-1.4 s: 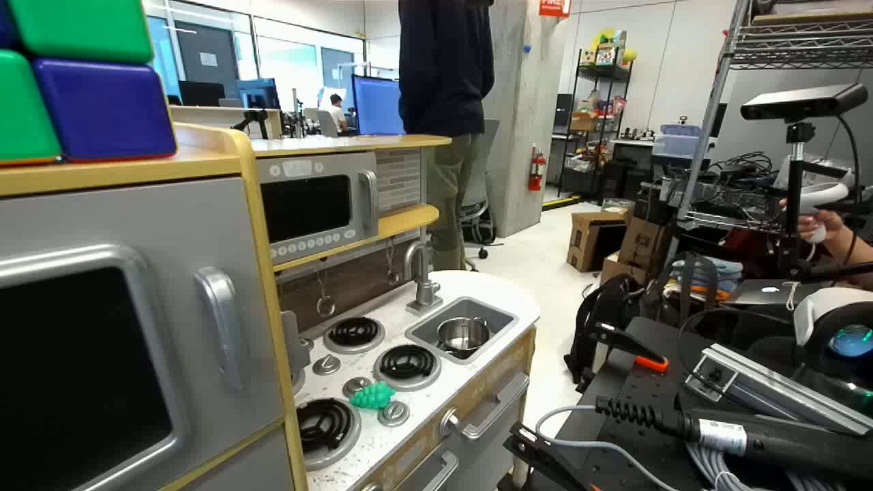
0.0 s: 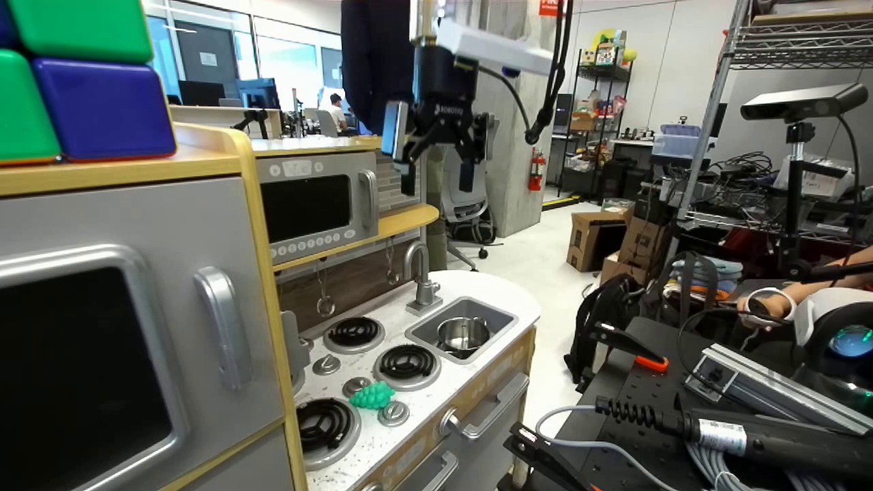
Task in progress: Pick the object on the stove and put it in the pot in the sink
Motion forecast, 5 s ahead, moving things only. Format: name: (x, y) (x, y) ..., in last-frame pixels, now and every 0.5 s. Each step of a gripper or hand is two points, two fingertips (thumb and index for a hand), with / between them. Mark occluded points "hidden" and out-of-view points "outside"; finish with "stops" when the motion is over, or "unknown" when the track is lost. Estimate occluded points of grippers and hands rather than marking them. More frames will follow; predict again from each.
human hand: (764, 300)/(745, 311) (765, 265)/(750, 275) (826, 211)/(800, 221) (829, 205)/(805, 215) (822, 207)/(801, 217) (818, 210)/(799, 220) (823, 247)/(808, 259) outside outside outside (785, 309)/(769, 333)
gripper: (463, 190)/(410, 193) (450, 225)/(404, 236) (456, 229)/(413, 244) (465, 236)/(438, 256) (458, 235)/(453, 253) (454, 236)/(453, 254) (419, 273)/(418, 299) (404, 326)/(407, 357) (394, 345)/(398, 379) (389, 353)/(387, 386) (386, 366)/(373, 397)

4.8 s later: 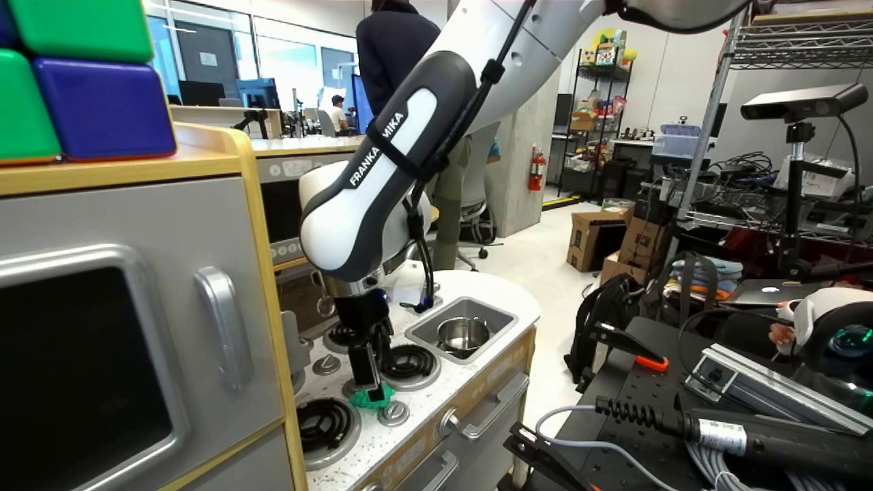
green toy grapes: (371, 396) (371, 396) (371, 396) (373, 396) (373, 396) (372, 396) (386, 384) (439, 339) (478, 305) (482, 304) (481, 312)
human hand: (786, 308)/(771, 331) (783, 309)/(767, 332) (787, 292)/(768, 307) (790, 298)/(771, 318) (784, 301)/(763, 322) (794, 287)/(773, 305) (816, 252)/(798, 262) (813, 250)/(794, 260) (802, 254)/(783, 264) (773, 277)/(753, 286) (753, 291)/(732, 301)
gripper: (389, 365)/(380, 396) (383, 363)/(367, 393) (383, 364)/(367, 394) (387, 378)/(371, 411) (385, 380)/(371, 413) (385, 388)/(377, 406) (391, 385)/(384, 401) (435, 320)/(425, 333) (502, 303)/(491, 312) (505, 299)/(491, 304) (492, 306)/(478, 311)

